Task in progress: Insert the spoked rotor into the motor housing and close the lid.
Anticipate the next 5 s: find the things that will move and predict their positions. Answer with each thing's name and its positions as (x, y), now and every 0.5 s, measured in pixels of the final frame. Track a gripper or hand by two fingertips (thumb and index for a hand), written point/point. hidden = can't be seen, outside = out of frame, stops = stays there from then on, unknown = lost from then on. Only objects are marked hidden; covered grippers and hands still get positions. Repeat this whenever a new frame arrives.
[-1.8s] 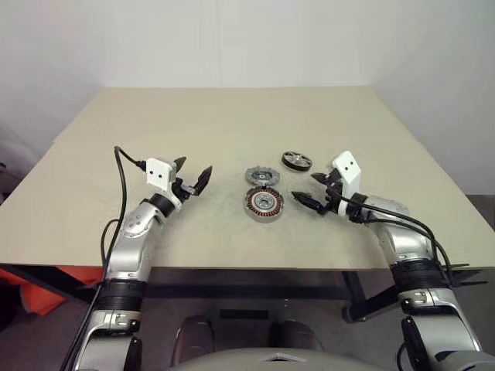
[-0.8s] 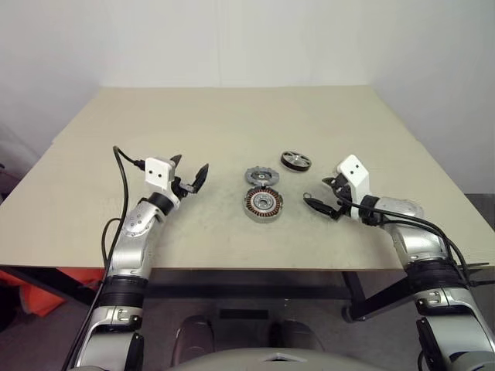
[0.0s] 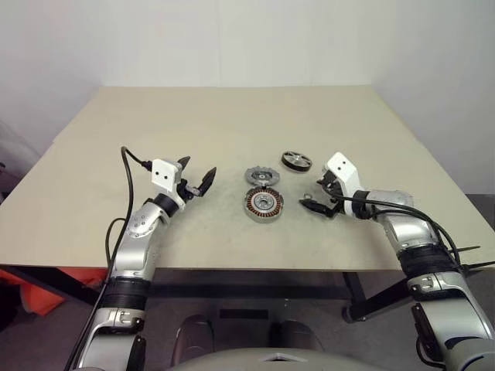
small metal ring: (307, 196) (307, 196) (307, 196) (308, 195) (294, 191) (273, 193) (264, 200) (263, 200) (265, 201) stops
right gripper: (299, 200)/(316, 182) (302, 199)/(312, 189) (303, 198)/(311, 191) (304, 197)/(310, 192) (290, 194)/(296, 189) (270, 196)/(276, 189) (260, 202)/(266, 196) (259, 202)/(265, 196) (258, 208)/(269, 191) (256, 209)/(270, 188) (259, 202)/(266, 189)
human hand: outside outside outside outside outside (417, 112)/(410, 117) (423, 119)/(417, 124) (437, 113)/(434, 117) (432, 116)/(429, 119) (418, 121)/(416, 124) (412, 121)/(410, 125)

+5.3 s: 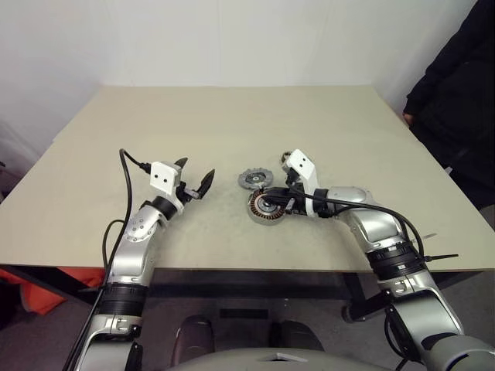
spoked rotor: (296, 161) (296, 161) (296, 161) (296, 161) (296, 161) (296, 161) (295, 161) (293, 160) (289, 165) (281, 176) (273, 187)
left gripper: (187, 158)/(214, 169) (187, 158)/(214, 169) (187, 158)/(214, 170) (187, 158)/(214, 170) (189, 160)/(216, 171) (190, 162)/(217, 174) (189, 162)/(215, 174) (189, 163)/(215, 175) (189, 163)/(216, 176) (191, 164)/(217, 177) (193, 165)/(219, 178)
right gripper: (262, 198)/(264, 191) (263, 204)/(267, 200) (274, 189)/(278, 185) (289, 169)/(293, 165) (297, 162)/(300, 159) (304, 160)/(305, 156) (304, 168)/(306, 161) (302, 166)/(303, 161) (299, 169)/(300, 165) (294, 180)/(293, 174) (288, 190)/(286, 184)
human hand: (411, 121)/(409, 125) (411, 121)/(409, 125) (410, 121)/(409, 125) (412, 120)/(410, 124) (411, 118)/(410, 122) (411, 117)/(410, 121) (411, 117)/(409, 121) (416, 120)/(414, 124) (426, 124)/(424, 128) (430, 126)/(428, 130) (434, 128)/(432, 132)

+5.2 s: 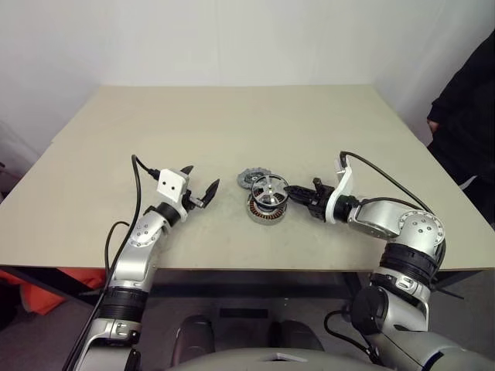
spoked rotor: (270, 192) (268, 198) (267, 202) (267, 203) (267, 203) (267, 203) (267, 203) (267, 203) (264, 203) (261, 201) (261, 194)
motor housing with copper coils: (267, 206) (267, 206) (267, 206) (267, 206) (267, 206) (267, 206) (267, 206) (267, 206) (264, 206) (261, 204) (260, 197)
gray motor lid: (255, 179) (255, 179) (255, 179) (255, 179) (255, 179) (255, 179) (255, 179) (255, 179) (252, 178) (252, 178) (266, 180)
left gripper: (193, 165)/(220, 179) (193, 165)/(220, 179) (194, 165)/(220, 179) (195, 165)/(220, 179) (195, 166)/(221, 180) (194, 165)/(219, 179) (195, 164)/(220, 178) (203, 169)/(228, 184) (215, 179)/(237, 195) (219, 183)/(240, 201) (218, 183)/(239, 201)
right gripper: (286, 194)/(283, 188) (284, 201)/(281, 195) (286, 195)/(283, 190) (283, 186)/(284, 181) (267, 191)/(276, 184) (260, 203)/(266, 192) (270, 196)/(272, 180) (283, 197)/(278, 179) (286, 207)/(276, 188) (282, 212)/(271, 191) (279, 209)/(270, 189)
human hand: (435, 128)/(433, 133) (418, 126)/(417, 129) (429, 132)/(427, 135) (461, 139)/(458, 143) (477, 143)/(473, 147) (461, 149)/(456, 153) (453, 147)/(448, 151) (447, 146)/(442, 151) (436, 147)/(432, 151) (429, 146)/(425, 151) (432, 138)/(425, 142)

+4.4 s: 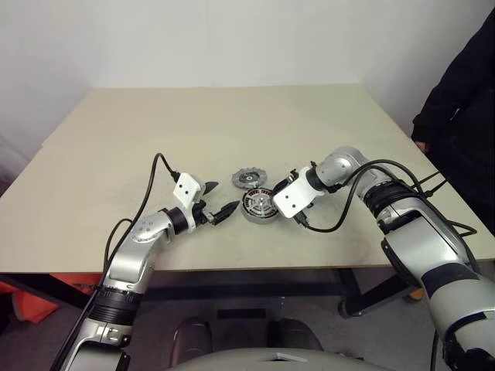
spoked rotor: (261, 202) (261, 195) (261, 188) (258, 188) (253, 188) (253, 188) (242, 181) (221, 173) (222, 177) (223, 177) (226, 176)
motor housing with copper coils: (261, 206) (260, 199) (260, 191) (257, 191) (253, 190) (253, 191) (242, 184) (221, 177) (222, 179) (223, 179) (226, 179)
gray motor lid: (249, 178) (263, 180) (277, 182) (286, 188) (288, 195) (289, 190) (289, 184) hidden (198, 165) (200, 164) (203, 164)
left gripper: (219, 183)/(240, 201) (218, 183)/(239, 201) (217, 183)/(239, 201) (216, 184)/(237, 202) (213, 186)/(235, 203) (211, 187)/(233, 204) (211, 186)/(233, 204) (209, 182)/(232, 199) (206, 172)/(223, 191) (209, 161)/(216, 190) (213, 164)/(215, 201)
right gripper: (282, 213)/(271, 192) (279, 210)/(270, 189) (277, 207)/(269, 187) (270, 206)/(263, 186) (262, 202)/(257, 180) (262, 192)/(260, 173) (269, 190)/(272, 170) (274, 197)/(279, 177) (271, 203)/(276, 184) (269, 207)/(273, 187) (267, 207)/(271, 187)
human hand: (428, 148)/(425, 152) (432, 139)/(425, 144) (435, 131)/(425, 136) (388, 126)/(378, 131) (307, 136)/(294, 142) (270, 158)/(256, 160) (237, 169)/(228, 175) (273, 158)/(263, 166) (415, 153)/(405, 160) (493, 166)/(483, 172) outside

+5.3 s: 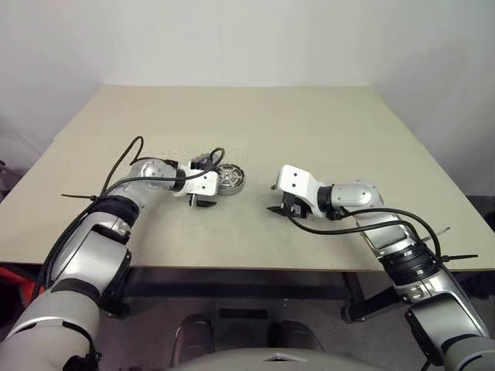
spoked rotor: (227, 176) (228, 176) (232, 176) (234, 176) (234, 176) (235, 176) (236, 179) (239, 182) (250, 186) (264, 186) (279, 192)
motor housing with copper coils: (227, 179) (228, 179) (232, 179) (234, 179) (234, 179) (235, 179) (236, 181) (239, 185) (250, 189) (264, 188) (279, 194)
gray motor lid: (205, 164) (207, 163) (210, 163) (212, 162) (213, 162) (214, 162) (218, 163) (223, 165) (235, 169) (248, 167) (261, 172)
left gripper: (216, 165)/(217, 203) (220, 166)/(215, 204) (222, 166)/(215, 202) (225, 167)/(218, 201) (228, 167)/(221, 199) (230, 168)/(224, 197) (234, 170)/(226, 195) (240, 170)/(228, 197) (252, 174)/(237, 201) (266, 173)/(251, 200) (282, 180)/(265, 206)
right gripper: (267, 208)/(271, 188) (268, 204)/(272, 185) (267, 202)/(273, 183) (266, 202)/(273, 183) (267, 201)/(273, 182) (267, 200)/(274, 182) (268, 200)/(277, 181) (270, 198)/(279, 180) (278, 202)/(287, 185) (288, 210)/(299, 192) (292, 214)/(303, 196)

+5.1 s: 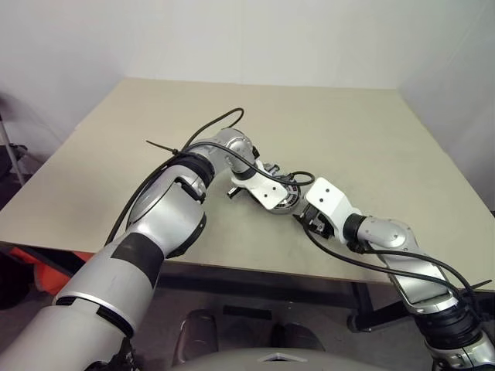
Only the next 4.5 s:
spoked rotor: (282, 193) (280, 201) (279, 200) (271, 199) (264, 198) (263, 198) (262, 194) (263, 179) (265, 180) (256, 184)
motor housing with copper coils: (282, 196) (280, 203) (279, 203) (271, 201) (264, 200) (263, 200) (262, 197) (261, 181) (262, 183) (254, 186)
gray motor lid: (264, 173) (261, 178) (259, 178) (251, 177) (244, 176) (242, 176) (251, 174) (288, 166) (282, 175) (269, 178)
left gripper: (285, 182)/(268, 207) (286, 181)/(261, 213) (288, 162)/(281, 179) (244, 165)/(253, 178) (226, 180)/(237, 190) (221, 188)/(232, 194) (220, 186)/(232, 192) (217, 182)/(229, 189) (216, 182)/(228, 189) (213, 186)/(225, 191)
right gripper: (292, 214)/(304, 196) (293, 215)/(304, 196) (295, 205)/(302, 186) (302, 193)/(300, 173) (291, 206)/(282, 187) (283, 210)/(273, 190) (279, 207)/(271, 189) (276, 198)/(270, 180) (273, 195)/(269, 176) (257, 198)/(258, 179)

